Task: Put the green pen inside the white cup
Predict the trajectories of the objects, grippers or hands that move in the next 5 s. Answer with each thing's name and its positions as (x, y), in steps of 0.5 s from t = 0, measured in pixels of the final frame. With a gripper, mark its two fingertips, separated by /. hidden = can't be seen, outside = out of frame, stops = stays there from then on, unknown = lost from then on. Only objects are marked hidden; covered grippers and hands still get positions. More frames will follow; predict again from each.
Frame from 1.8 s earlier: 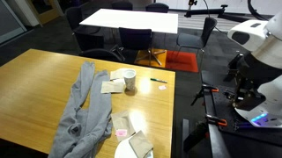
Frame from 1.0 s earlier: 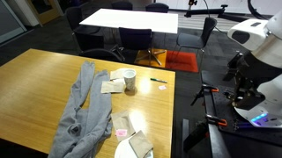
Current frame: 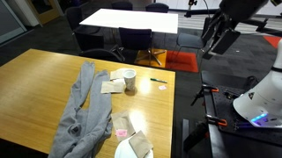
gripper: (204, 40)/(205, 58) (199, 33)/(197, 45) (195, 40)/(191, 50) (188, 48)/(184, 58) (186, 54)/(183, 63) (183, 57)/(180, 66) (182, 60)/(180, 69) (182, 60)/(179, 69) (176, 60)/(174, 69) (170, 63)/(168, 72) (167, 67)/(164, 76)

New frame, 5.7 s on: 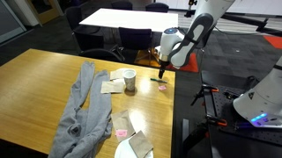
green pen: (159, 80) (159, 80) (159, 80) (159, 80) (159, 80) (158, 80) (157, 77) (157, 72) (157, 67) (156, 64) (152, 66)
gripper: (163, 69)/(161, 78) (161, 71)/(159, 79) (159, 72)/(157, 80) (158, 73)/(155, 81) (157, 77)/(156, 82) (156, 78)/(156, 80) (155, 75)/(154, 76) (154, 71)/(153, 73) (154, 67)/(154, 68) (152, 62)/(152, 63) (145, 63)/(145, 65)

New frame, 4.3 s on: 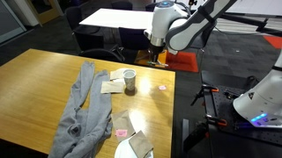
green pen: (158, 64) (154, 65) (149, 67) (147, 70) (144, 77) (143, 78) (143, 76) (143, 73) (143, 70) hidden hidden
gripper: (154, 63)/(153, 65) (148, 62)/(148, 64) (144, 65)/(144, 67) (142, 70)/(142, 72) (137, 77)/(137, 79) (137, 78)/(137, 80) (138, 74)/(137, 76) (140, 71)/(138, 73) (142, 66)/(140, 67) (143, 59)/(141, 60) (145, 54)/(143, 55)

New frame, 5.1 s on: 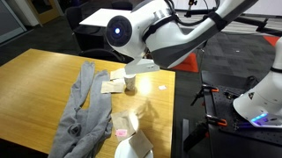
green pen: hidden hidden hidden hidden (133, 56) (132, 58) (131, 60) (133, 58) (133, 60) (132, 64) (132, 68)
gripper: (146, 54)/(143, 54) (145, 50)/(143, 50) (140, 46)/(138, 46) (136, 47)/(133, 47) (135, 50)/(133, 51) (134, 54)/(132, 54) (133, 55)/(130, 56) (135, 53)/(132, 53) (134, 55)/(132, 55) (129, 58)/(127, 58) (131, 64)/(129, 64)

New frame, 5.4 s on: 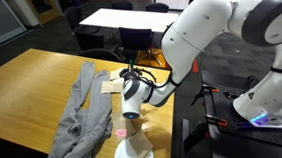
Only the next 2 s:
green pen: (131, 71) (130, 76) (130, 79) hidden hidden
gripper: (132, 66)/(129, 66) (135, 68)/(124, 68) (136, 67)/(123, 68) (136, 60)/(122, 61) (139, 49)/(124, 50)

